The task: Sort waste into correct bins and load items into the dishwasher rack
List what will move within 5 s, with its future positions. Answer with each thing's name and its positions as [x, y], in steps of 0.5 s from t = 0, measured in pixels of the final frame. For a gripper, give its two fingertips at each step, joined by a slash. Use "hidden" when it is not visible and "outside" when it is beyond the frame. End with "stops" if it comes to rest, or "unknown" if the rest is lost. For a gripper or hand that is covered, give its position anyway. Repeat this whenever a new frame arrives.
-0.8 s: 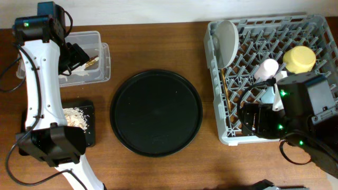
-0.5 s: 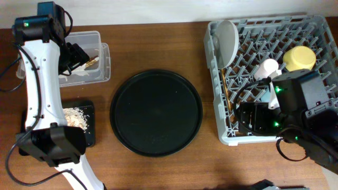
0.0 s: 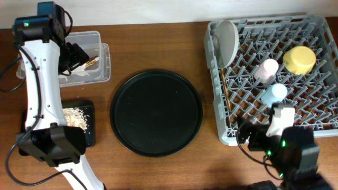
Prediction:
robot's left gripper: [56, 82]/[80, 65] [56, 82]/[80, 65] [56, 82]/[80, 65] [56, 82]/[80, 65] [58, 85]/[83, 68] [76, 105]/[102, 92] [82, 128]/[110, 123] [89, 123]/[117, 125] [87, 122]/[116, 122] stops
robot's right gripper: [239, 116]/[268, 116] [233, 116]/[258, 114] [239, 115]/[267, 113] stops

